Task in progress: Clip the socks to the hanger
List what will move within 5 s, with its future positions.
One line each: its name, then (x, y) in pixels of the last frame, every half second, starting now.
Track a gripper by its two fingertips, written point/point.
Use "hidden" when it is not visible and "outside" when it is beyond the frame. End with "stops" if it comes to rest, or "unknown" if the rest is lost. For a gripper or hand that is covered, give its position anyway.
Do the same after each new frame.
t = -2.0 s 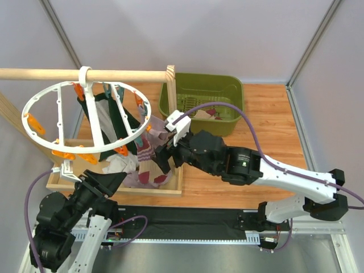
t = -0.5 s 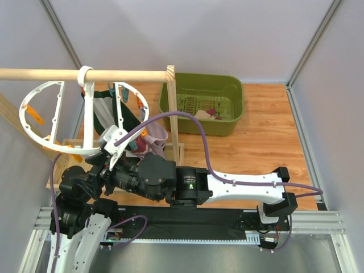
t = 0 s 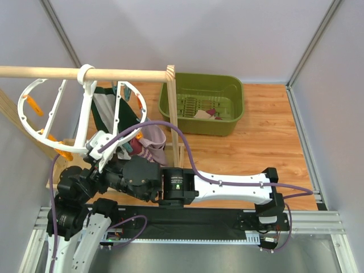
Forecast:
white round clip hanger: (82, 114) (83, 111) (98, 114) (93, 114) (87, 114) (86, 114) (85, 114) (85, 114) (85, 114) (86, 114) (90, 115)
maroon and beige sock with white stripes: (142, 158) (140, 157) (159, 147) (161, 148) (155, 157) (149, 158) (148, 159) (147, 159) (148, 159) (148, 159) (153, 157)
robot's left gripper: (130, 163)/(138, 161) (127, 168)/(136, 166) (112, 177)/(120, 177) (109, 167)/(116, 168) (106, 143)/(114, 146) (111, 147)/(114, 149) (113, 150)/(114, 152) (111, 153)/(113, 154) (112, 153)/(113, 154) (112, 153)/(113, 154) (112, 167)/(114, 171)
robot's right gripper: (71, 174)/(84, 159) (94, 159)/(107, 146) (138, 117)/(152, 108) (140, 129)/(155, 116) (143, 138)/(156, 125) (139, 164)/(147, 147) (125, 168)/(134, 151) (127, 156)/(136, 140) (123, 153)/(132, 139) (124, 147)/(125, 146) (131, 146)/(132, 144)

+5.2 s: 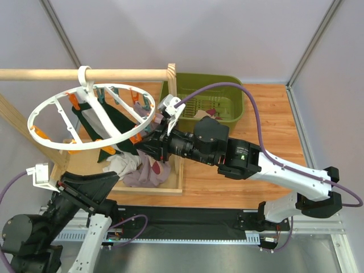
white round clip hanger: (92, 116) (93, 117) (94, 117) (97, 115) (101, 112) (102, 110) (100, 111) (98, 112) (95, 114) stops
maroon and beige sock with white stripes: (155, 156) (159, 154) (158, 154) (155, 158) (151, 163) (144, 165) (144, 168) (143, 167) stops
robot's left gripper: (114, 172)/(117, 175) (123, 179)/(128, 187) (121, 152)/(127, 155) (124, 157)/(130, 158) (122, 154)/(128, 155) (119, 152)/(124, 151) (117, 151)/(121, 149) stops
robot's right gripper: (135, 143)/(136, 142) (140, 144)/(141, 142) (143, 143)/(144, 142) (137, 149)/(139, 147) (130, 155)/(131, 153) (126, 160)/(127, 158) (122, 162)/(123, 160) (120, 162)/(121, 160) (120, 163)/(122, 159) (122, 182)/(135, 163) (173, 169)/(186, 155)

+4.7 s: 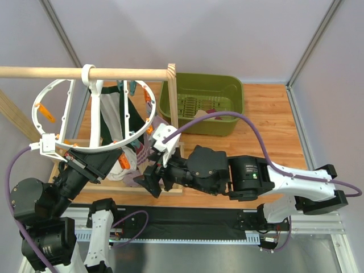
white round clip hanger: (93, 113) (92, 112) (92, 110) (93, 103) (93, 98) (93, 97) (93, 97) (93, 97) (92, 96) (94, 93) (97, 89)
maroon and beige sock with white stripes: (142, 165) (142, 165) (143, 165) (143, 162) (142, 159) (142, 159) (142, 159) (142, 159) (142, 159) (142, 158) (142, 156)
robot's right gripper: (134, 177)/(147, 158) (195, 146)/(208, 138) (210, 96)/(222, 97) (194, 93)/(207, 96) (196, 109)/(213, 110) (188, 101)/(202, 104) (190, 104)/(191, 104) (204, 92)/(204, 92) (187, 86)/(198, 89) (190, 100)/(203, 104) (206, 102)/(223, 107)

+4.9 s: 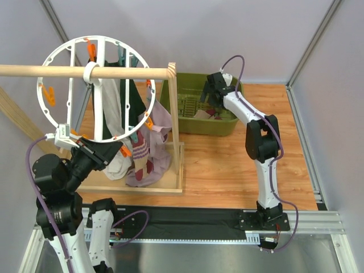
white round clip hanger: (96, 89) (99, 90) (98, 91) (98, 92) (98, 93) (98, 94) (98, 95) (98, 96) (98, 96) (98, 96) (98, 99)
maroon and beige sock with purple stripes: (207, 115) (207, 115) (207, 113) (206, 106) (208, 103) (212, 105) (213, 106) (213, 109) (212, 110) (216, 96) (217, 98)
robot's left gripper: (120, 144)/(121, 143) (120, 146)/(121, 145) (119, 147)/(121, 146) (119, 147)/(121, 146) (119, 148)/(121, 147) (119, 150)/(121, 149) (119, 151)/(121, 150) (119, 151)/(121, 151) stops
robot's right gripper: (206, 101)/(222, 107) (211, 113)/(221, 115) (210, 102)/(210, 102) (208, 93)/(208, 93) (212, 83)/(212, 83) (220, 88)/(226, 92) (216, 95)/(224, 97) (209, 103)/(218, 105) (212, 107)/(213, 108) (214, 89)/(214, 89) (217, 85)/(217, 85)

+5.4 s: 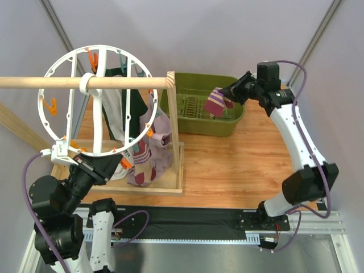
maroon and beige sock with purple stripes: (218, 102) (212, 138) (202, 170) (181, 166) (161, 168) (146, 162) (144, 160) (142, 157) (143, 154) stops
robot's left gripper: (119, 156)/(121, 155) (119, 159)/(121, 158) (117, 159)/(119, 158) (118, 155)/(119, 154) (118, 152)/(119, 151) (118, 149)/(119, 148) stops
robot's right gripper: (219, 92)/(219, 92) (213, 134)/(213, 134) (198, 157)/(198, 157) (181, 152)/(181, 152) (161, 154)/(161, 154) (148, 146)/(148, 146) (146, 145)/(146, 145) (144, 142)/(144, 142) (143, 138)/(143, 138) stops

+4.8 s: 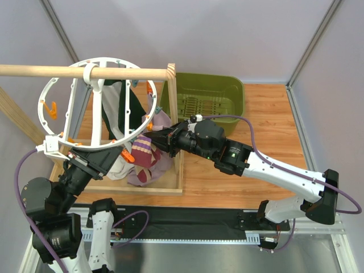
white round clip hanger: (97, 103) (97, 103) (96, 104) (94, 105) (92, 106) stops
maroon and beige sock with purple stripes: (143, 152) (142, 152) (140, 153) (139, 155) (139, 160) (128, 168) (124, 169) (125, 168) (127, 167) (124, 171) (127, 163)
maroon and beige sock with white stripes: (142, 160) (140, 162) (140, 162) (140, 162) (140, 162) (135, 162) (134, 162) (135, 162) (134, 161) (132, 163) (136, 158)
robot's left gripper: (119, 147)/(120, 146) (119, 147)/(120, 146) (119, 147)/(120, 146) (118, 148)/(121, 145) (119, 154)/(124, 149) (114, 175)/(128, 176) (118, 172)/(136, 172) (117, 166)/(134, 169) (124, 176)/(137, 185) (119, 193)/(130, 202) (142, 167)/(153, 168)
robot's right gripper: (144, 135)/(144, 135) (142, 135)/(142, 135) (141, 136)/(141, 136) (141, 136)/(141, 136) (141, 131)/(142, 148) (156, 156)/(167, 170) (200, 169)/(218, 166) (213, 176)/(234, 171) (221, 176)/(240, 177) (234, 172)/(248, 179) (225, 172)/(239, 176)

